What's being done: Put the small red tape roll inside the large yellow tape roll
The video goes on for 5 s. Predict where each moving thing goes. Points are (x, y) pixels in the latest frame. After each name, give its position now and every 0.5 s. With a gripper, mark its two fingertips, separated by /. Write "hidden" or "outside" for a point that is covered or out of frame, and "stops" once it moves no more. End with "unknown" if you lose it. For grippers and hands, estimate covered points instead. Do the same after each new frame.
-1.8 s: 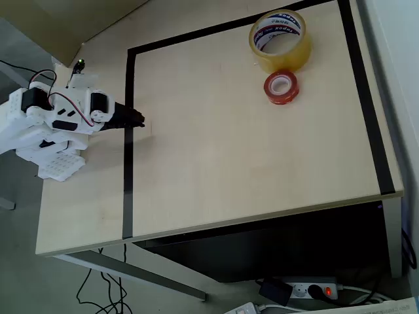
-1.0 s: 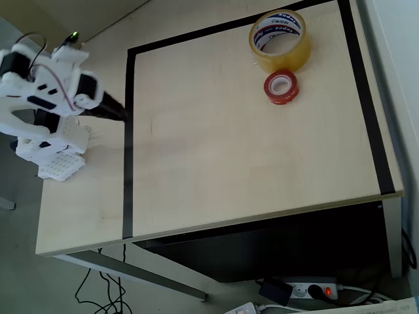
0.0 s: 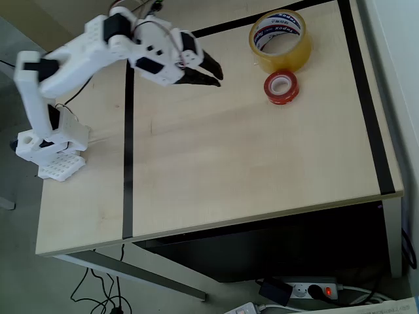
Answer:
small red tape roll: (282, 87) (282, 87) (282, 87) (282, 87) (262, 100) (238, 111) (233, 112) (233, 112) (233, 112) (233, 112) (226, 117)
gripper: (220, 83)/(222, 81) (247, 70)/(247, 70) (266, 70)/(266, 70) (280, 84)/(280, 84) (272, 94)/(272, 94) (234, 107)/(234, 107) (227, 85)/(242, 72) (202, 102)/(225, 89) (199, 110)/(229, 96) (198, 124)/(230, 114) (204, 130)/(211, 128)

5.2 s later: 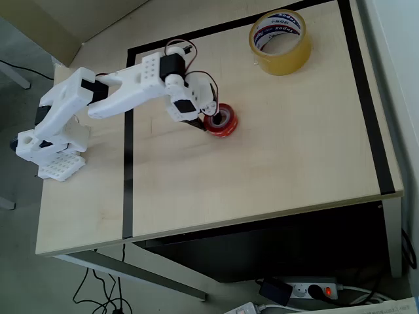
small red tape roll: (221, 120) (238, 65) (254, 18) (266, 14) (284, 43) (280, 47) stops
gripper: (208, 128)/(214, 126) (232, 76)/(236, 71) (256, 27)/(259, 21) (266, 30)/(268, 24) (269, 47)/(276, 32) (250, 52)/(251, 51) (198, 72)/(198, 72) (149, 81)/(149, 81) (144, 98)/(144, 98) (133, 107)/(133, 107) (136, 117)/(136, 117)

